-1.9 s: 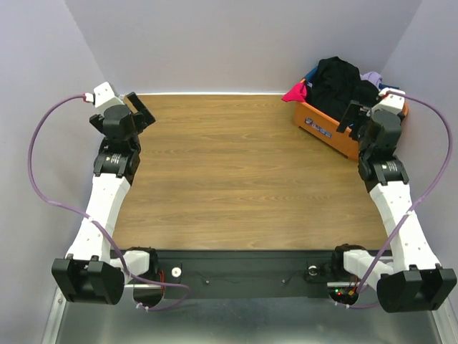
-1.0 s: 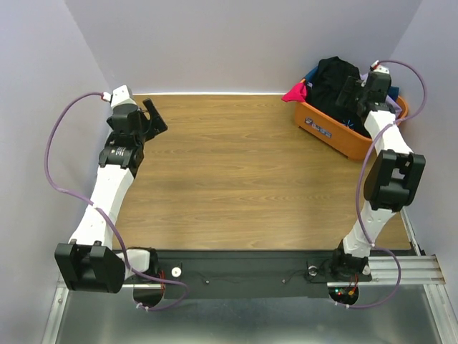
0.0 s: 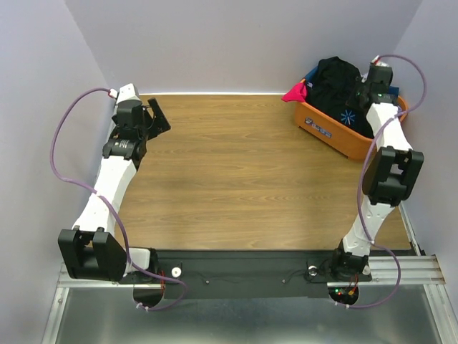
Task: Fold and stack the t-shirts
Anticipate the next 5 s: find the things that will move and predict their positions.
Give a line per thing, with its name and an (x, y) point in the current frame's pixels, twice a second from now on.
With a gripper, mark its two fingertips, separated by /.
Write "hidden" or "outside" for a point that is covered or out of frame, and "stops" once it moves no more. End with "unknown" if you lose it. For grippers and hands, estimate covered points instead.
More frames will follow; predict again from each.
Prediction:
black t-shirt with blue star: (342, 95) (348, 71) (280, 92) (233, 176) (235, 188) (235, 188) (235, 188) (235, 188) (235, 187) (232, 186) (229, 186)
robot's left gripper: (141, 130)/(164, 120) (141, 122)/(164, 112) (130, 119)/(156, 110) (128, 135)/(154, 126) (140, 173)/(162, 159) (145, 198)/(161, 180) (147, 196)/(158, 181) (151, 184)/(152, 183) (151, 169)/(151, 169) (144, 161)/(144, 161) (142, 161)/(142, 161)
robot's right gripper: (351, 99)/(351, 99) (391, 20)/(391, 20) (297, 32)/(297, 32) (284, 135)/(302, 136) (280, 156)/(300, 157) (277, 163)/(295, 163) (278, 165)/(296, 165) (278, 164)/(296, 164) (271, 169)/(289, 167) (248, 178)/(264, 172) (230, 206)/(243, 194)

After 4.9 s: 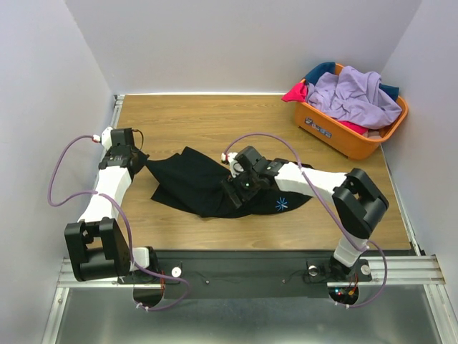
black t-shirt with blue star: (229, 186) (227, 185) (225, 177) (221, 146) (216, 115) (226, 127) (236, 137) (239, 113) (242, 94) (245, 127) (232, 159)
robot's left gripper: (142, 161)/(142, 161) (141, 162)/(141, 162) (132, 153)/(132, 153) (106, 98)/(106, 98) (88, 49)/(88, 49) (55, 36)/(55, 36) (50, 34)/(50, 34) (122, 74)/(122, 74) (112, 55)/(112, 55) (50, 56)/(50, 56) (65, 61)/(65, 61)
robot's right gripper: (229, 206)/(242, 194) (241, 196)/(249, 190) (253, 172)/(253, 171) (299, 87)/(299, 87) (322, 51)/(322, 51) (414, 21)/(415, 21) (408, 9)/(408, 9) (295, 66)/(295, 66) (303, 40)/(303, 40) (393, 20)/(394, 19) (354, 23)/(354, 22)

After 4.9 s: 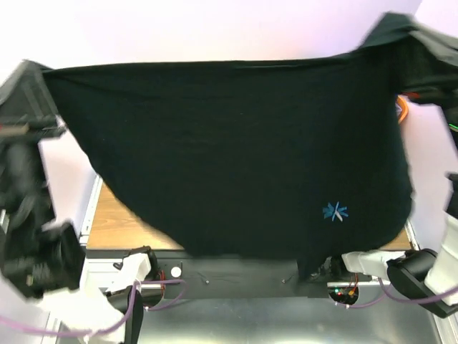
black t-shirt with blue star: (247, 150) (207, 179) (225, 192) (225, 192) (225, 192) (219, 185) (211, 177) (208, 173) stops
robot's left gripper: (36, 62)/(36, 62) (101, 101)/(121, 86) (113, 96)/(135, 81) (148, 149)/(166, 135) (157, 162)/(174, 149) (150, 145)/(166, 132) (146, 121)/(162, 108) (169, 131)/(190, 123) (179, 149)/(199, 140) (177, 148)/(197, 138) (177, 143)/(198, 134)
robot's right gripper: (402, 14)/(402, 13) (257, 82)/(274, 73) (258, 92)/(281, 84) (257, 141)/(277, 135) (255, 159)/(273, 154) (237, 148)/(254, 144) (228, 131)/(246, 129) (269, 143)/(288, 144) (272, 170)/(286, 171) (271, 173)/(282, 175) (273, 174)/(281, 176)

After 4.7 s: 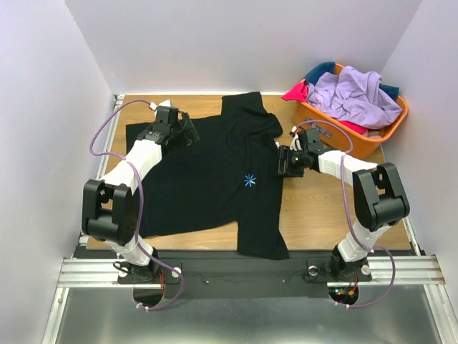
black t-shirt with blue star: (208, 173) (207, 173) (206, 173) (207, 173) (207, 173) (208, 173) (208, 173) (212, 171) (217, 167) stops
robot's left gripper: (176, 147)/(197, 138) (176, 145)/(197, 136) (171, 148)/(191, 138) (168, 157)/(188, 147) (166, 157)/(187, 148) (166, 157)/(187, 148) (163, 158)/(183, 148) (161, 167)/(181, 157) (158, 163)/(177, 153) (156, 160)/(175, 150) (155, 156)/(174, 146)
robot's right gripper: (271, 173)/(283, 175) (274, 174)/(274, 174) (237, 169)/(246, 166) (277, 158)/(290, 160) (273, 172)/(284, 174) (257, 186)/(267, 185) (262, 186)/(262, 186) (287, 182)/(287, 182) (306, 181)/(310, 182) (306, 175)/(319, 178) (292, 157)/(305, 159)

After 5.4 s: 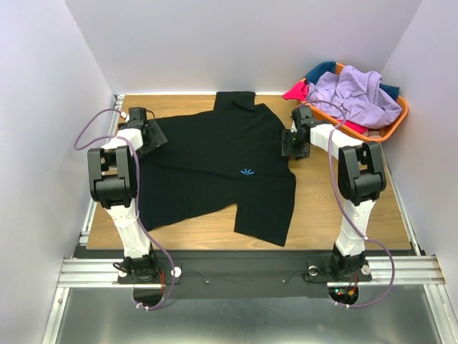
black t-shirt with blue star: (210, 165) (203, 163) (202, 163) (202, 162) (203, 159) (206, 150) (209, 148) stops
robot's left gripper: (144, 155)/(163, 144) (135, 150)/(154, 139) (133, 150)/(152, 139) (138, 166)/(157, 154) (140, 155)/(159, 144) (151, 131)/(170, 122) (136, 131)/(156, 119) (119, 188)/(133, 168) (117, 193)/(127, 173) (119, 196)/(126, 178) (116, 192)/(122, 175)
robot's right gripper: (280, 157)/(293, 158) (268, 156)/(283, 156) (263, 151)/(279, 150) (263, 146)/(279, 145) (265, 144)/(281, 142) (272, 125)/(289, 125) (266, 124)/(283, 125) (264, 125)/(282, 126) (270, 155)/(288, 155) stops

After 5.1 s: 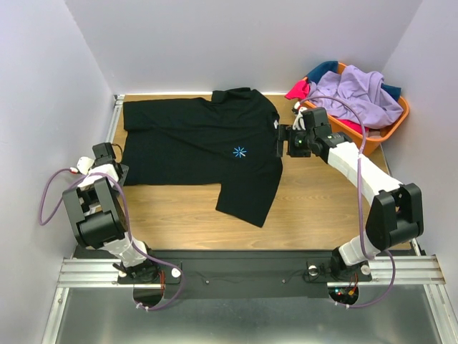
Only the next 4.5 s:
robot's left gripper: (116, 191)/(122, 175) (117, 184)/(119, 180) (119, 180)/(119, 180) (119, 176)/(119, 176) (120, 174)/(120, 174) stops
robot's right gripper: (269, 153)/(287, 153) (269, 153)/(287, 154) (270, 167)/(287, 166) (267, 199)/(283, 195) (261, 214)/(275, 209) (259, 217)/(272, 212) (264, 213)/(273, 210) (262, 212)/(272, 207) (260, 211)/(269, 207) (263, 206)/(263, 206)

